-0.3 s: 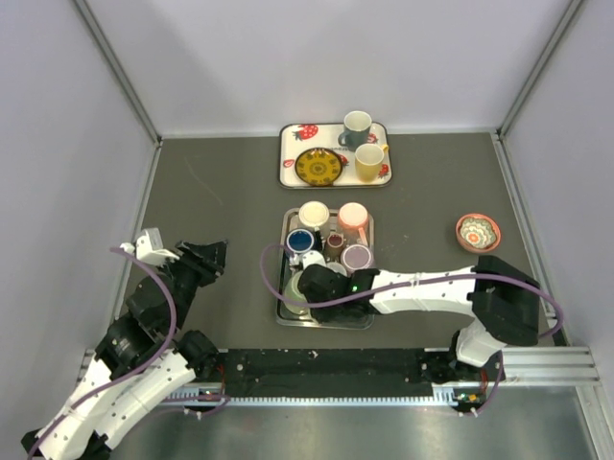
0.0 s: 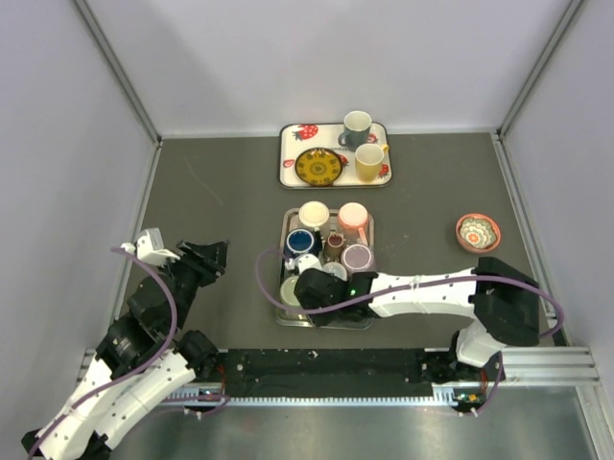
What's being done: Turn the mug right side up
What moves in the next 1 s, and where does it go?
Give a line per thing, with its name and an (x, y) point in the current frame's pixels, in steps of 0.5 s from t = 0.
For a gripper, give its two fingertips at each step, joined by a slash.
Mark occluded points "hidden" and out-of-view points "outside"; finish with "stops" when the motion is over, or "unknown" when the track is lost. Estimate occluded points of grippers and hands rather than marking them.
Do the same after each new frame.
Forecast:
robot's left gripper: (215, 246)/(226, 240) (214, 247)/(227, 241) (239, 250)/(266, 245)
robot's right gripper: (309, 318)/(317, 313) (296, 301)/(313, 288) (409, 237)/(436, 238)

